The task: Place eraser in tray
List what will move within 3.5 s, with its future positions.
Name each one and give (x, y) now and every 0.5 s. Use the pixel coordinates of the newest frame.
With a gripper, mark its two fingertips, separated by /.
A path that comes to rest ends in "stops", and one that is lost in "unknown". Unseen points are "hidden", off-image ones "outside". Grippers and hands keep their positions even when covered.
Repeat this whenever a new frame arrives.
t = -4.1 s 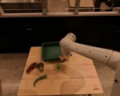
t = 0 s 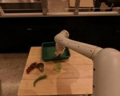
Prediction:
small dark eraser: (60, 55) (60, 55) (60, 54) (59, 54) stops
robot's right gripper: (59, 51)/(58, 51) (59, 51)/(58, 50) (58, 51)/(58, 50) (57, 51)/(56, 50) (57, 51)/(56, 50) (57, 51)/(56, 50) (59, 53)/(55, 49) (61, 53)/(54, 47)

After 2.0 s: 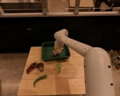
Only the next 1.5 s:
robot's right gripper: (57, 51)/(56, 50) (57, 51)/(56, 50) (59, 53)/(55, 49) (61, 53)/(54, 47)

